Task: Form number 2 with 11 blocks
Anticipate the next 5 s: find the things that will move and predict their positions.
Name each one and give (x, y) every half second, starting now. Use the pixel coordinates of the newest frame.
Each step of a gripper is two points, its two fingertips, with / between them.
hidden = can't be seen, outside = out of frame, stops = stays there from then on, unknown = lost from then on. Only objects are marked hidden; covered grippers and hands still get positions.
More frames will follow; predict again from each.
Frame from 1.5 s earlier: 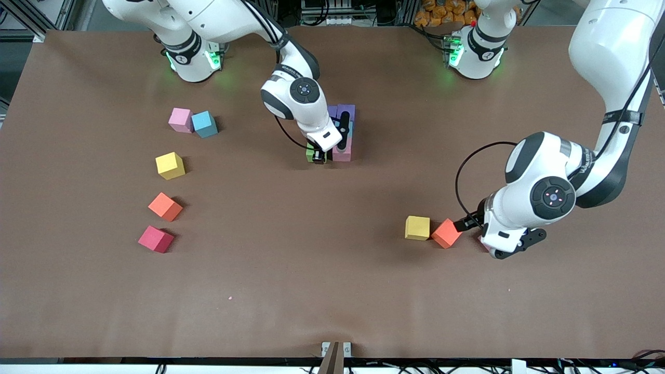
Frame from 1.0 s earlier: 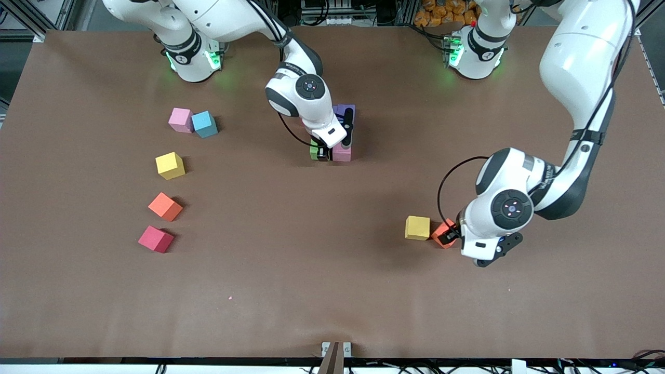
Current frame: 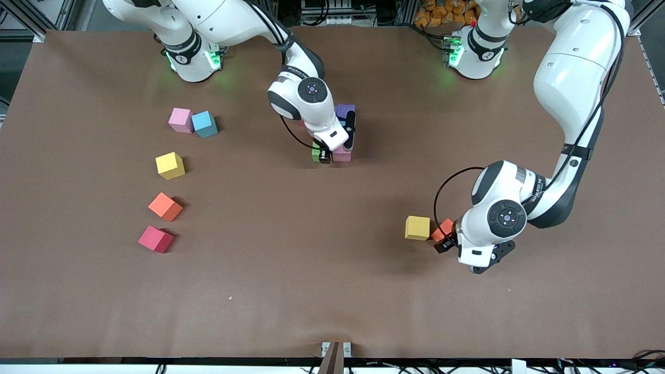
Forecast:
orange block: (446, 232) (446, 232) (446, 232) (446, 232) (442, 230) (437, 227) (432, 224) (385, 198) (334, 164) (306, 146) (291, 144)
robot's left gripper: (442, 245)/(465, 227) (441, 246)/(462, 228) (441, 245)/(462, 227) (438, 245)/(459, 227) (441, 243)/(455, 231) (447, 246)/(460, 235) (434, 235)/(450, 225) (379, 205)/(393, 193) (333, 170)/(343, 155) (309, 151)/(314, 134) (289, 150)/(291, 134)
robot's right gripper: (328, 160)/(329, 145) (327, 163)/(330, 141) (328, 164)/(331, 141) (320, 158)/(323, 133) (300, 167)/(307, 142) (240, 198)/(251, 171) (176, 223)/(196, 197) (145, 228)/(167, 205) (156, 223)/(173, 199) (157, 222)/(173, 199) (154, 217)/(171, 195)

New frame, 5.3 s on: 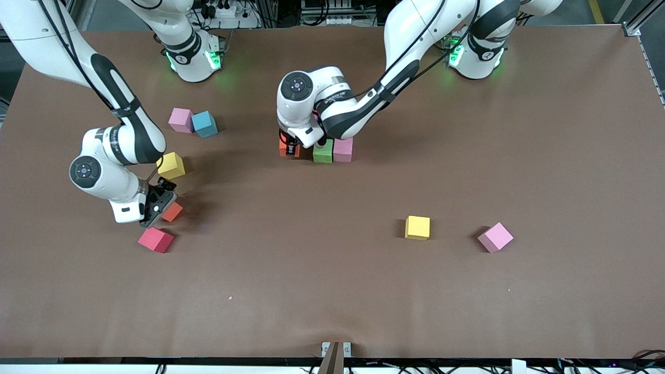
orange block: (290, 145) (296, 148) (300, 148) (302, 148) stops
orange block: (168, 209) (169, 209) (180, 211) (195, 208) (203, 206) (204, 205) (211, 204) (217, 202) (234, 194) (247, 187) (248, 187)
robot's left gripper: (290, 151)/(292, 136) (297, 155)/(298, 139) (301, 154)/(302, 139) (303, 155)/(304, 140) (303, 155)/(304, 140) (305, 155)/(305, 140) (307, 158)/(308, 143) (308, 158)/(309, 141) (308, 162)/(310, 137) (305, 157)/(307, 132) (309, 161)/(311, 134)
robot's right gripper: (156, 215)/(173, 195) (161, 212)/(172, 199) (170, 215)/(181, 202) (185, 211)/(197, 198) (192, 209)/(205, 197) (192, 209)/(205, 197) (193, 209)/(206, 196) (202, 206)/(216, 194) (225, 196)/(240, 186) (239, 188)/(255, 179) (239, 188)/(254, 180)

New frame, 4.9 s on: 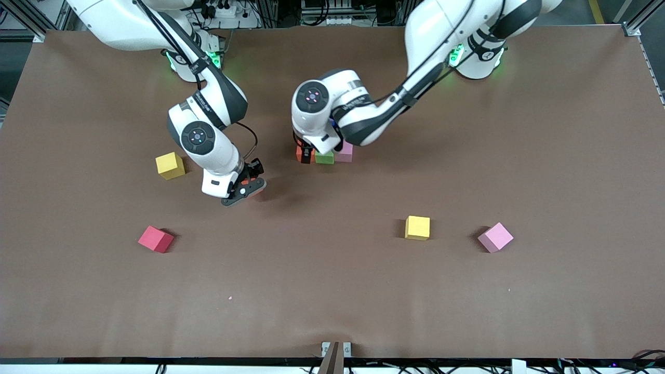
orange block: (248, 187) (245, 187) (266, 173) (292, 165) (304, 166) stops
yellow block: (418, 228) (418, 228) (418, 228) (418, 228) (418, 228) (418, 228) (418, 228) (417, 227) (416, 226) (412, 224) (397, 221)
robot's left gripper: (306, 157)/(308, 131) (336, 193)/(336, 165) (373, 226)/(371, 196) (399, 243)/(400, 213) (410, 247)/(412, 218) (412, 247)/(415, 218) (416, 242)/(419, 214) (414, 240)/(417, 212) (414, 239)/(418, 214) (409, 233)/(412, 216) (395, 229)/(399, 212)
robot's right gripper: (240, 188)/(255, 179) (235, 190)/(250, 181) (259, 177)/(276, 172) (286, 165)/(304, 164) (297, 164)/(314, 165) (297, 166)/(314, 166) (297, 168)/(313, 169) (297, 168)/(313, 169) (293, 167)/(317, 169) (294, 171)/(321, 173) (277, 178)/(305, 180)

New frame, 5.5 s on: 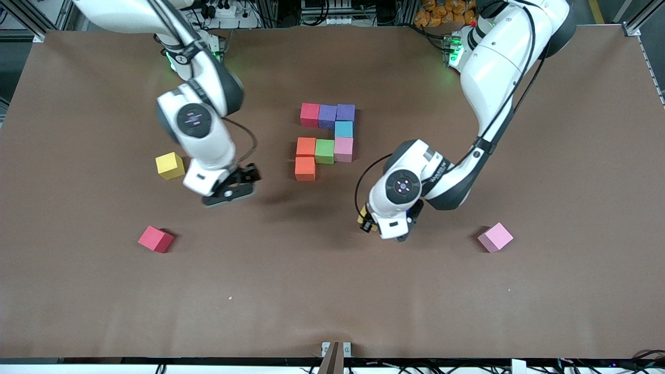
yellow block: (370, 218) (353, 217) (332, 209) (320, 205) (311, 201) (309, 197) (308, 194) (307, 192) stops
red block: (156, 239) (156, 239) (157, 240) (157, 241) (157, 241) (158, 242) (160, 242) (158, 233) (156, 223) (154, 213) (154, 206)
robot's left gripper: (367, 222)/(375, 207) (348, 221)/(359, 209) (325, 209)/(340, 201) (316, 203)/(332, 199) (303, 199)/(318, 196) (299, 194)/(314, 193) (301, 190)/(316, 190) (300, 186)/(315, 187) stops
robot's right gripper: (223, 194)/(253, 185) (174, 214)/(202, 199) (149, 245)/(173, 225) (139, 254)/(161, 232) (144, 251)/(164, 230) (151, 248)/(165, 232) (154, 248)/(166, 235) (153, 251)/(165, 238) (158, 238)/(173, 224) (142, 218)/(159, 206) (144, 208)/(162, 196)

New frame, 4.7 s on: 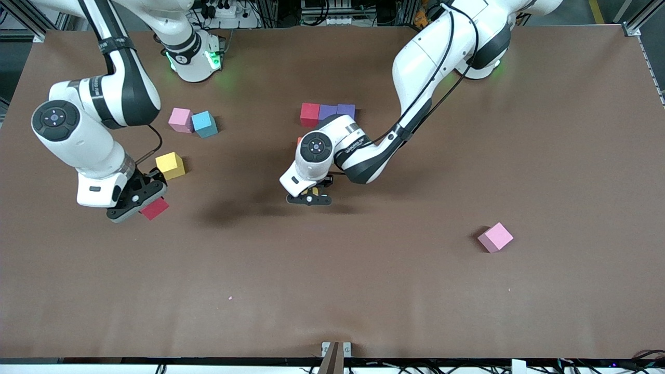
red block: (153, 207) (156, 205) (154, 200) (155, 198) (167, 195) (228, 188) (300, 188) (333, 183) (333, 183) (328, 184) (325, 185)
robot's left gripper: (300, 185)/(315, 186) (299, 184)/(314, 185) (297, 183)/(316, 184) (293, 182)/(319, 185) (306, 196)/(336, 196) (389, 220)/(421, 216) (456, 221)/(487, 216) (475, 227)/(502, 216) (484, 235)/(508, 220) (484, 241)/(507, 226) (485, 241)/(508, 226)
robot's right gripper: (142, 210)/(160, 198) (145, 208)/(163, 196) (143, 203)/(161, 191) (143, 200)/(161, 189) (152, 199)/(170, 187) (214, 192)/(228, 178) (298, 195)/(307, 179) (334, 189)/(339, 174) (332, 192)/(333, 177) (328, 190)/(329, 174) (325, 192)/(326, 177)

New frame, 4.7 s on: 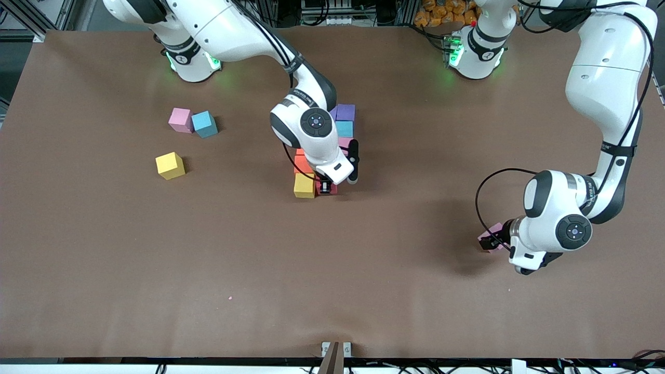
pink block: (496, 237) (496, 237) (496, 237) (464, 235) (430, 230) (410, 221) (386, 210) (363, 201) (351, 195) (347, 192) (345, 189)
robot's left gripper: (485, 241)/(509, 226) (486, 239)/(505, 228) (489, 238)/(503, 230) (460, 238)/(473, 228) (420, 230)/(431, 218) (401, 221)/(410, 208) (380, 214)/(387, 199) (354, 204)/(357, 188) (345, 201)/(346, 185) (344, 199)/(344, 184) (341, 196)/(340, 180)
robot's right gripper: (328, 190)/(328, 175) (324, 193)/(324, 178) (323, 193)/(324, 178) (323, 193)/(324, 178) (324, 197)/(326, 173) (318, 185)/(319, 159) (278, 185)/(286, 156) (148, 190)/(176, 161) (55, 174)/(101, 160) (19, 153)/(63, 149) (1, 139)/(44, 140)

